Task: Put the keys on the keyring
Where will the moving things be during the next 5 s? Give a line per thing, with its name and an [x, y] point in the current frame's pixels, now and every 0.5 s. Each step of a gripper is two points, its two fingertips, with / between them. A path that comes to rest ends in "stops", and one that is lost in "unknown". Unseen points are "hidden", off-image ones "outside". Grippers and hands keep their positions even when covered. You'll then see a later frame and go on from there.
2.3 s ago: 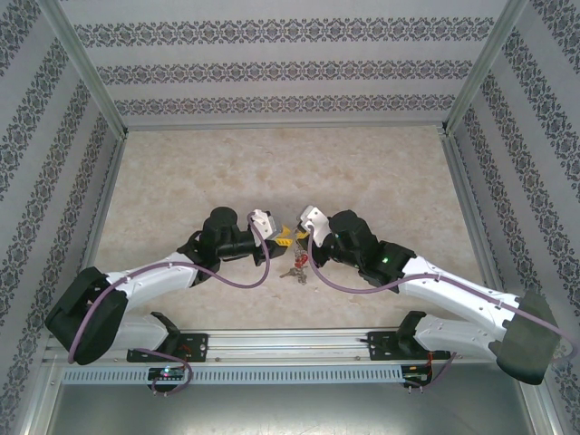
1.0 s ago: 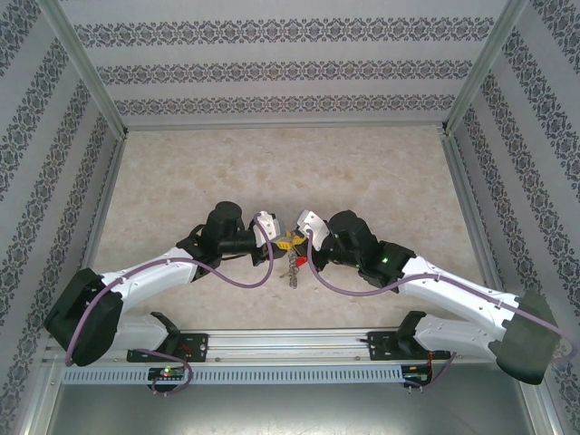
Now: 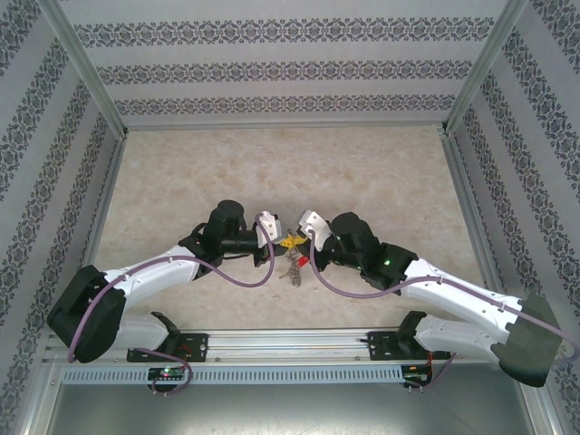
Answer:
robot's left gripper: [294, 243]/[294, 244] [294, 240]/[294, 240] [292, 239]/[294, 245] [293, 238]/[295, 246] [295, 245]/[295, 245] [295, 245]/[295, 245] [294, 242]/[294, 243] [292, 240]/[294, 247] [287, 233]/[290, 242] [284, 229]/[287, 238] [282, 228]/[285, 237]

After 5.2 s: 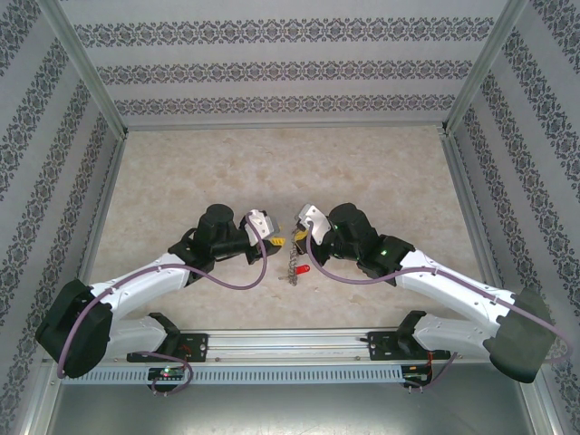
robot's left gripper: [281, 230]/[285, 240] [288, 232]/[290, 243] [288, 236]/[290, 246] [263, 211]/[277, 235] [242, 198]/[268, 219] [270, 223]/[280, 241] [274, 226]/[282, 245] [275, 229]/[281, 247] [287, 235]/[290, 247] [289, 243]/[291, 253] [289, 241]/[291, 251]

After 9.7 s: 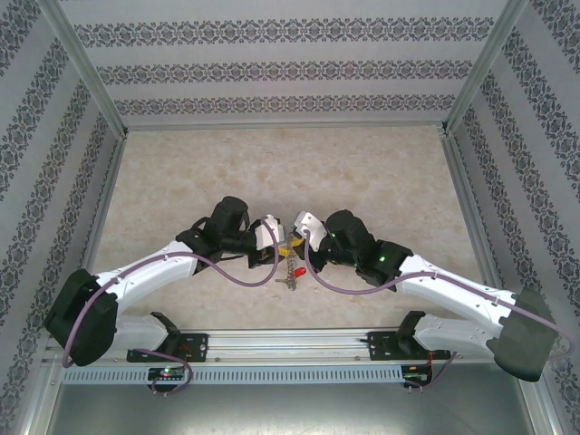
robot's left gripper: [289, 244]/[290, 253] [290, 245]/[290, 250] [289, 245]/[290, 250] [289, 246]/[289, 246] [289, 243]/[290, 248] [289, 243]/[290, 249] [289, 245]/[290, 247] [287, 246]/[287, 247] [281, 247]/[283, 255] [279, 241]/[281, 250] [274, 245]/[277, 255]

